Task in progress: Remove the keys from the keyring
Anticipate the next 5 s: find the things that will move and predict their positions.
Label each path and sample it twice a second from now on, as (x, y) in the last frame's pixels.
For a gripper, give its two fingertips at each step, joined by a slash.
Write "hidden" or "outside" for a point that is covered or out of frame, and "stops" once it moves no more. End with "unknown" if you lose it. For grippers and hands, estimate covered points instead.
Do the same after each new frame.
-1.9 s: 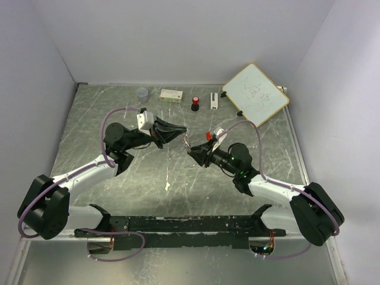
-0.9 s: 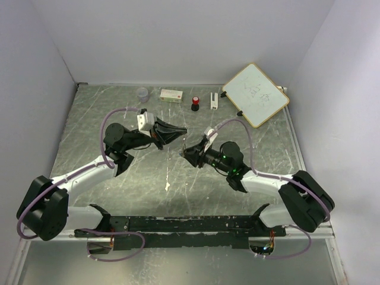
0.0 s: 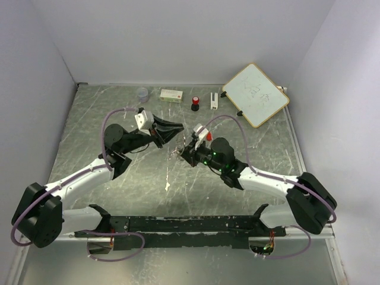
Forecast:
large metal keyring with clips: (180, 148) hidden hidden (167, 139) (172, 140) (175, 141) (176, 141) (177, 142) (177, 142) (176, 140) (170, 135)
robot's left gripper: (183, 126)/(184, 127) (172, 118)/(176, 122) (167, 118)/(173, 122) (167, 117)/(177, 125) (154, 112)/(167, 120) (166, 122)/(178, 139) (168, 126)/(178, 144) (170, 125)/(181, 143) (177, 132)/(178, 133) (173, 129)/(173, 129) (163, 123)/(163, 123)
robot's right gripper: (177, 151)/(178, 151) (191, 140)/(192, 140) (189, 149)/(190, 148) (179, 139)/(180, 138) (182, 144)/(183, 143) stops

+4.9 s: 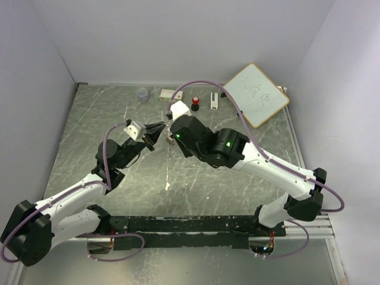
large metal keyring with clips: (170, 134) (171, 139) hidden (167, 123) (173, 121) (174, 123) (175, 124) (175, 121) (167, 117) (163, 117) (158, 123)
key with blue tag: hidden hidden hidden hidden hidden hidden hidden hidden (164, 123) (172, 125) (165, 133)
robot's left gripper: (164, 123)/(164, 123) (156, 119)/(167, 127) (158, 119)/(159, 119) (140, 107)/(161, 113) (161, 110)/(164, 112) (164, 114)/(168, 117) (169, 112)/(172, 115) (173, 110)/(173, 110) (160, 104)/(160, 104) (154, 107)/(154, 107) (152, 112)/(152, 112)
robot's right gripper: (183, 142)/(184, 141) (187, 132)/(188, 131) (190, 133)/(191, 132) (187, 126)/(188, 126) (186, 122)/(187, 121) (185, 123)/(186, 122) (182, 126)/(183, 125) (183, 129)/(184, 128) (178, 136)/(193, 123) (185, 125)/(198, 116) (163, 118)/(173, 110)

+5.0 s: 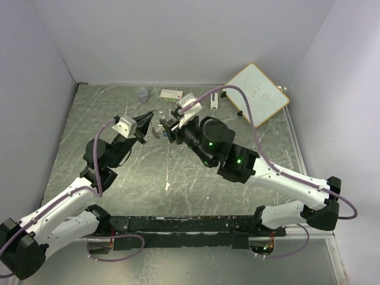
large metal keyring with clips: (158, 123) (156, 125) (157, 128) (160, 128) (162, 128) (156, 120) (163, 112) (163, 119) (160, 124) (158, 127) (160, 129)
key with blue tag: (164, 134) hidden hidden hidden hidden hidden hidden hidden hidden (175, 142) (172, 155)
robot's left gripper: (152, 112)/(152, 112) (149, 114)/(149, 114) (147, 113)/(149, 115) (144, 110)/(159, 121) (158, 114)/(158, 114) (147, 103)/(147, 103) (155, 103)/(155, 103) (151, 98)/(151, 98) (138, 99)/(138, 99) (153, 110)/(153, 110) (156, 112)/(156, 112)
robot's right gripper: (161, 119)/(171, 111) (155, 119)/(164, 112) (154, 121)/(156, 120) (158, 122)/(160, 121) (159, 123)/(161, 122) (179, 122)/(198, 112) (183, 120)/(200, 112) (189, 123)/(207, 116) (183, 147)/(198, 137) (179, 148)/(192, 134) (172, 152)/(184, 137)

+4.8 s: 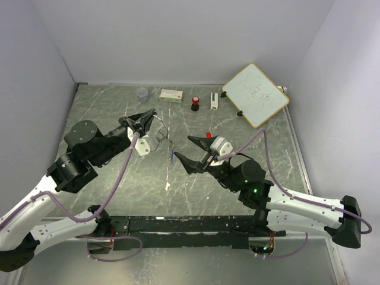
large metal keyring with clips: (160, 129) (160, 129) (160, 129) (160, 130) (160, 130) (158, 127) (157, 123) (161, 129) (183, 139) hidden hidden
key with blue tag: (172, 156) (172, 151) (175, 148) (177, 148) (178, 148) hidden hidden hidden hidden hidden hidden
robot's left gripper: (156, 111)/(156, 111) (156, 112)/(156, 112) (156, 112)/(156, 112) (156, 113)/(156, 113) (155, 113)/(155, 113) (154, 111)/(154, 111) (147, 107)/(147, 107) (147, 113)/(155, 119) (162, 116)/(178, 132) (166, 119)/(181, 135) (169, 111)/(183, 128)
robot's right gripper: (175, 151)/(187, 136) (171, 152)/(183, 137) (168, 152)/(179, 138) (168, 149)/(175, 140) (169, 146)/(173, 141) (171, 139)/(172, 138) (182, 129)/(183, 128) (188, 129)/(189, 128) (204, 121)/(206, 120) (214, 119)/(215, 118) (205, 119)/(207, 119)

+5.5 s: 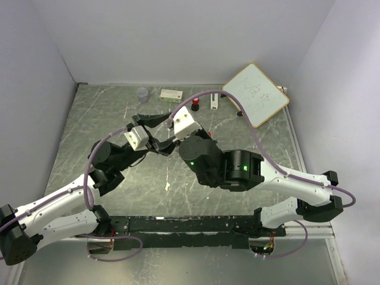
robot's left gripper: (172, 113)/(185, 131) (179, 121)/(189, 137) (182, 125)/(190, 138) (184, 125)/(191, 137) (185, 124)/(192, 135) stops

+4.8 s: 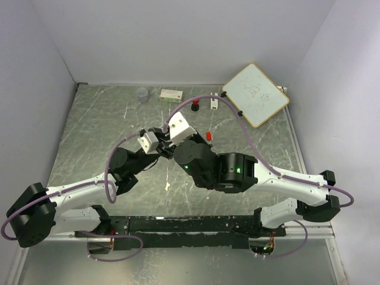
robot's left gripper: (186, 127)/(190, 134) (186, 129)/(189, 133) (185, 128)/(189, 134) (185, 129)/(188, 133) (186, 131)/(187, 132) (184, 131)/(184, 132) (182, 131)/(183, 132) (178, 130)/(178, 131) (178, 132)/(178, 132) (171, 137)/(171, 138) (169, 140)/(169, 141)
robot's right gripper: (188, 131)/(189, 131) (188, 131)/(189, 131) (188, 131)/(189, 131) (188, 131)/(189, 131) (188, 132)/(189, 131) (188, 135)/(189, 134) (185, 137)/(186, 136) (185, 138)/(186, 137) (206, 127)/(207, 127) (206, 126)/(207, 125) (193, 135)/(194, 135)

